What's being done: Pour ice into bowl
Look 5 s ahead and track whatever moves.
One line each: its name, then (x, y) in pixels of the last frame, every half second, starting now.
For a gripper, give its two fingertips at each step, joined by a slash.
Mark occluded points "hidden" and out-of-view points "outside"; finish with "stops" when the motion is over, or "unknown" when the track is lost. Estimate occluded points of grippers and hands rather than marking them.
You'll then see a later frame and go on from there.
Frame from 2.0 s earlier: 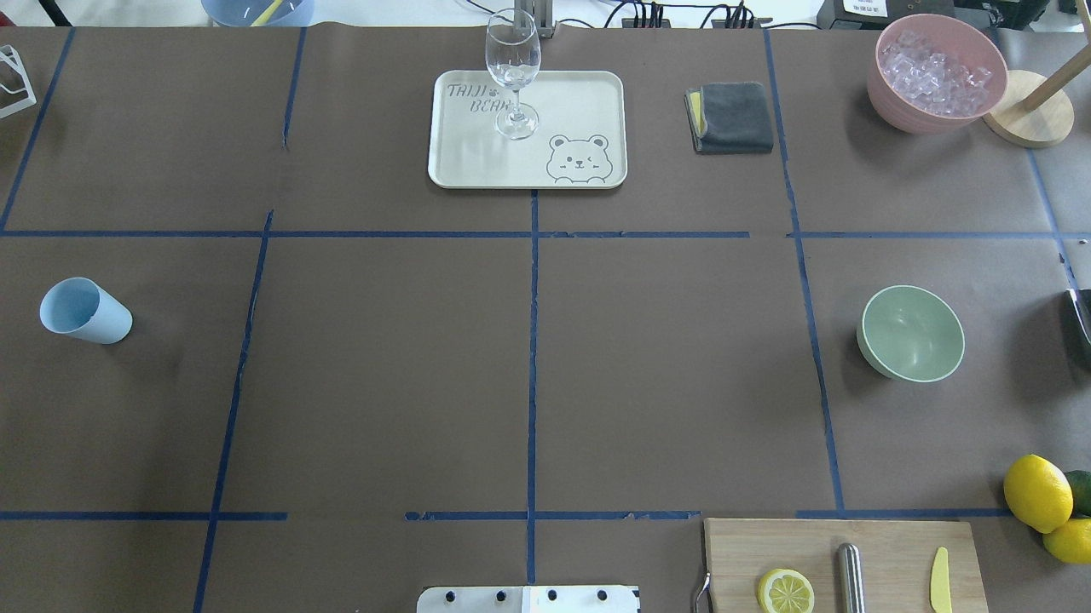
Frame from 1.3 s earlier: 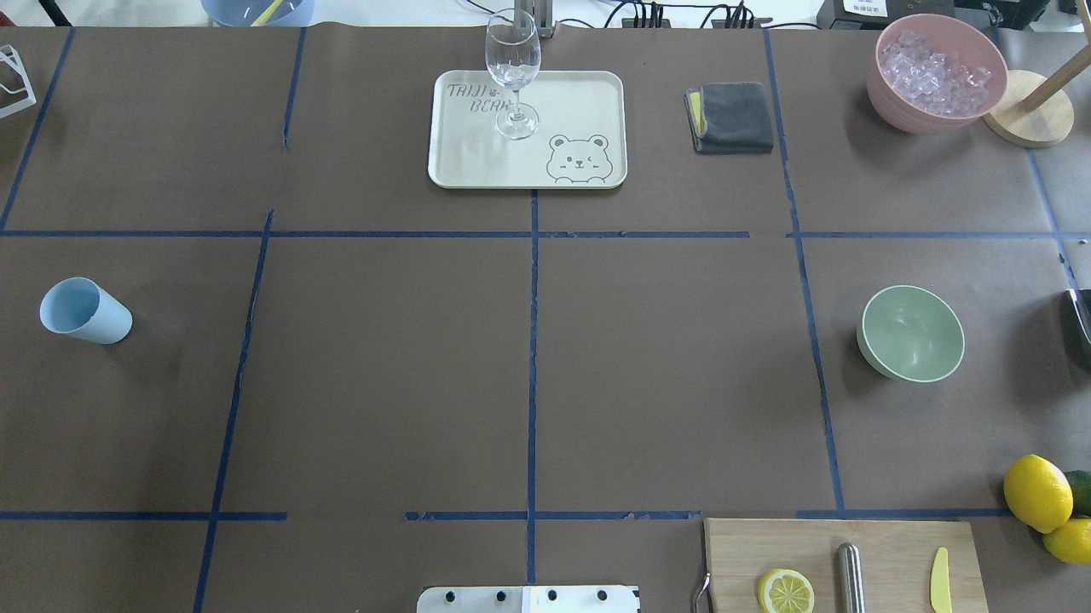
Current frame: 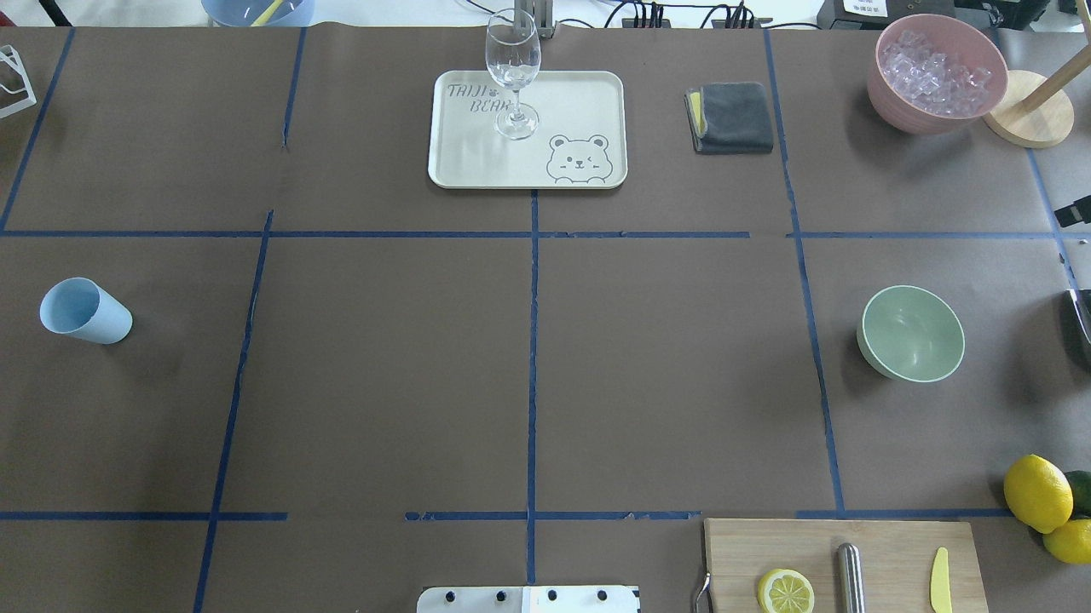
green bowl: (910, 334) (910, 334) (899, 326) (858, 299) (753, 279) (597, 271) (465, 309) (418, 326) stops
robot's right gripper: (987, 255)/(1033, 228) (930, 297)/(971, 273) (905, 311)/(931, 295) (898, 294)/(900, 293) (786, 259)/(788, 259) (599, 275)/(602, 275) (482, 317)/(485, 317) (451, 313)/(472, 313) (496, 241)/(558, 239) (671, 174)/(731, 157) (902, 141)/(954, 112)

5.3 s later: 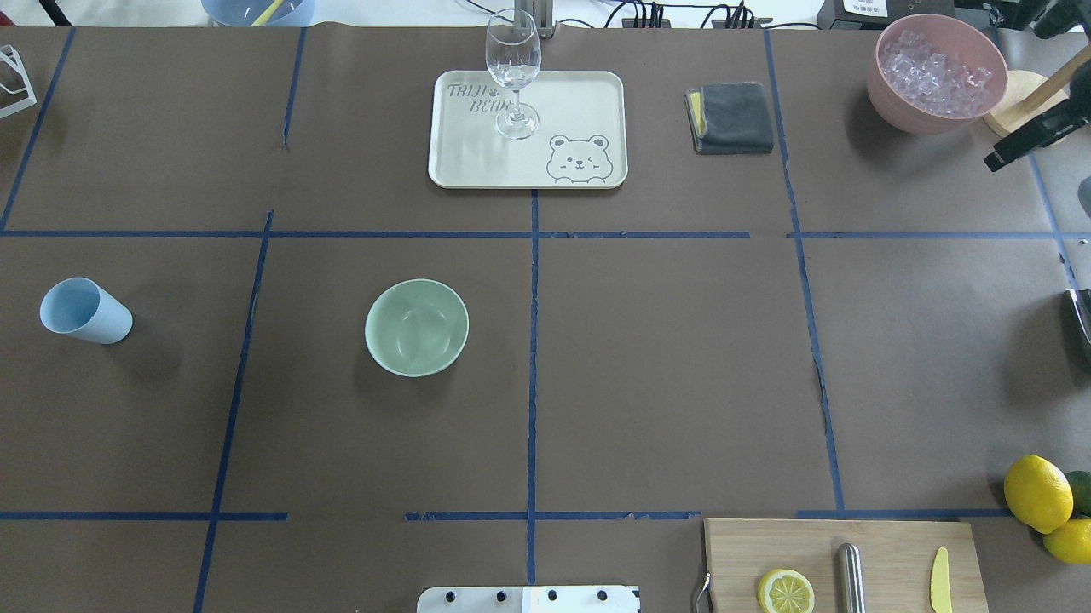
light blue cup: (87, 312) (87, 312) (87, 312) (87, 312) (87, 312) (87, 312) (86, 311) (84, 309) (91, 302) (99, 295) (128, 276)
robot's left gripper: outside outside/(34, 169) outside/(55, 245) (15, 306)/(84, 305) (16, 326)/(85, 326) (35, 327)/(102, 326) (60, 325)/(125, 324) (46, 306)/(112, 303) (78, 300)/(140, 297) (94, 291)/(140, 289) (117, 261)/(170, 271)
robot's right gripper: (1003, 171)/(1056, 145) (1040, 187)/outside (1043, 190)/outside (1047, 194)/outside (1052, 199)/outside (1055, 201)/outside (1057, 200)/outside (1057, 199)/outside (1059, 197)/outside (1060, 194)/outside (1069, 192)/outside

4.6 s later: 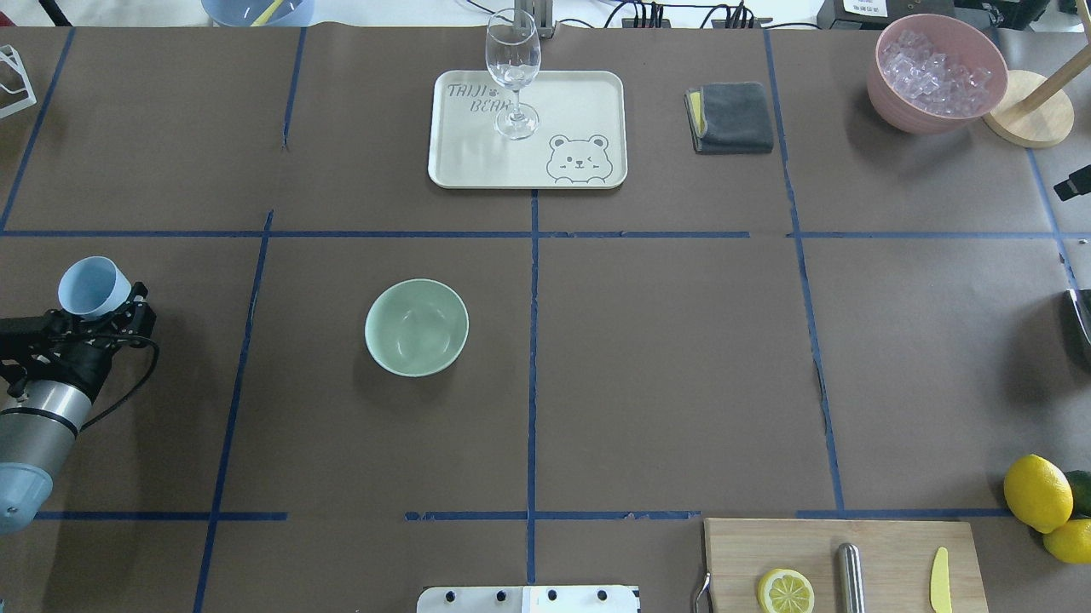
light blue cup: (101, 293) (136, 270) (193, 255) (265, 247) (316, 262) (347, 270) (345, 269) (343, 269) (343, 268) (348, 266) (355, 264)
clear ice cubes: hidden (153, 267) (193, 260) (262, 251) (314, 267) (346, 278) hidden hidden (416, 329) stops
robot's left gripper: (97, 286)/(144, 285) (128, 254)/(181, 267) (200, 231)/(250, 254) (277, 226)/(318, 254) (316, 239)/(348, 271) (329, 236)/(346, 270) (338, 235)/(341, 269) (341, 236)/(338, 268) stops
robot's right gripper: (1060, 193)/outside (1076, 192)/outside outside outside outside stops

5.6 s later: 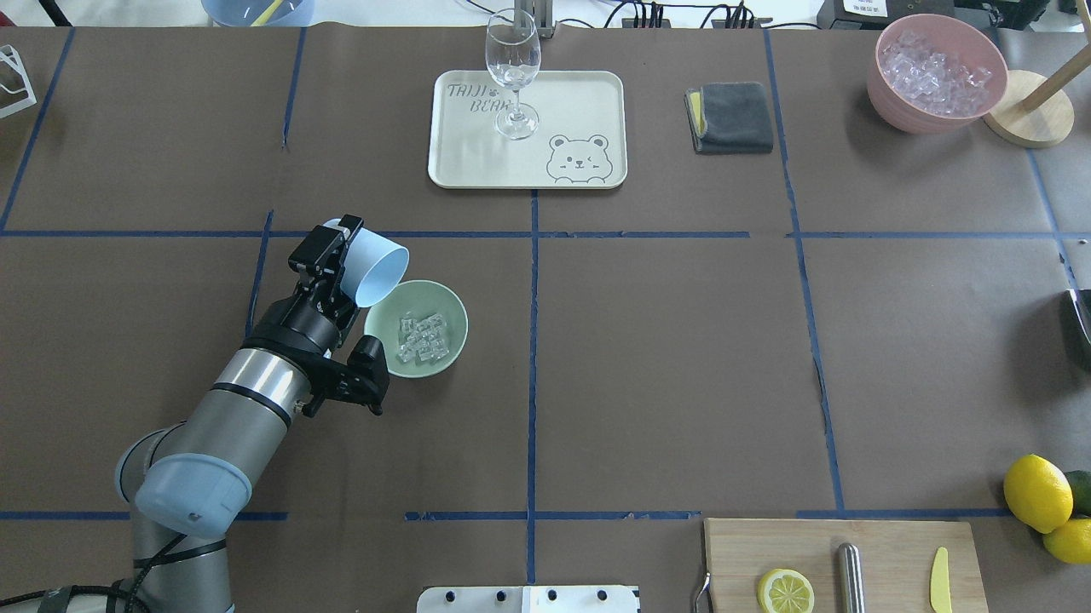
light blue cup: (365, 262) (323, 262) (282, 262) (231, 263) (111, 274) (53, 282) (74, 285) (88, 289) (93, 295) stops
robot's left gripper: (356, 226)/(362, 263) (366, 246)/(401, 286) (337, 257)/(383, 283) (224, 260)/(271, 273) (97, 276)/(145, 278) (50, 279)/(97, 279) (76, 283)/(122, 284) (86, 285)/(132, 286) (78, 288)/(135, 289) (63, 283)/(126, 285) (31, 244)/(99, 252)

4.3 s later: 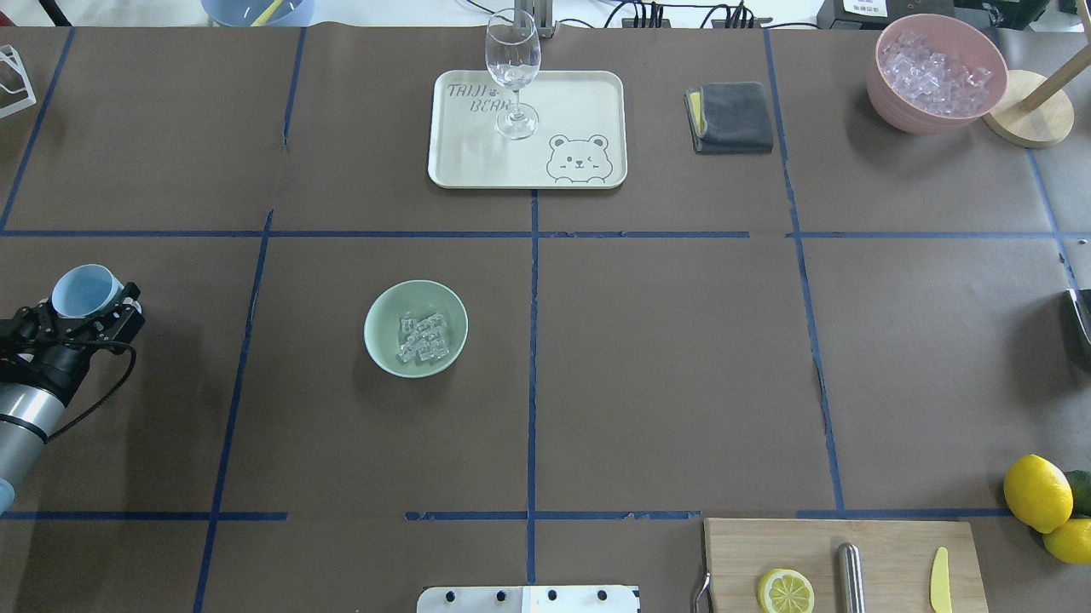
robot's left gripper: (70, 287)/(133, 288) (42, 266)/(108, 271) outside/(65, 212) outside outside outside outside outside outside stops
robot's right gripper: outside outside outside outside (1072, 182)/outside (912, 170)/(960, 141) (717, 214)/(770, 196) (546, 287)/(613, 273) (439, 302)/(504, 295) (439, 309)/(491, 304) (454, 327)/(472, 326)

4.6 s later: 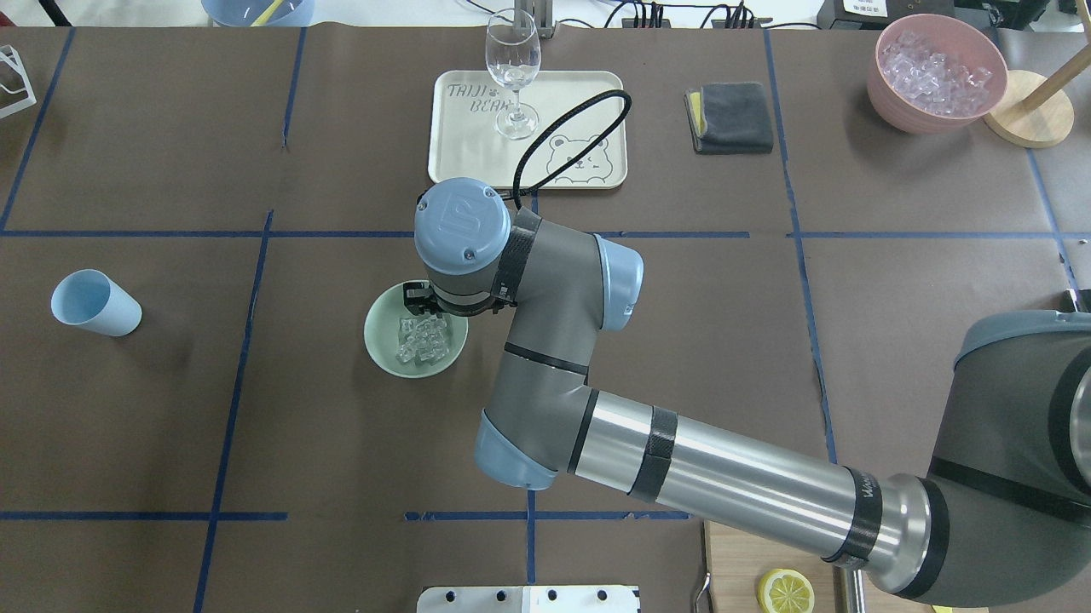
green bowl: (418, 329) (423, 307) (428, 285) (514, 253) (709, 231) (872, 286) (907, 312) (914, 320) stops
clear ice cubes: (423, 337) (427, 317) (431, 298) (511, 267) (697, 246) (852, 299) (888, 322) (897, 329) stops
robot's right gripper: (441, 313)/(491, 309) (455, 329)/(467, 328) (449, 304)/(452, 304) (563, 234)/(566, 234) (753, 216)/(755, 216) (904, 274)/(906, 274) (945, 308)/(948, 307) (933, 298)/(951, 290) (989, 250)/(1040, 238) outside outside

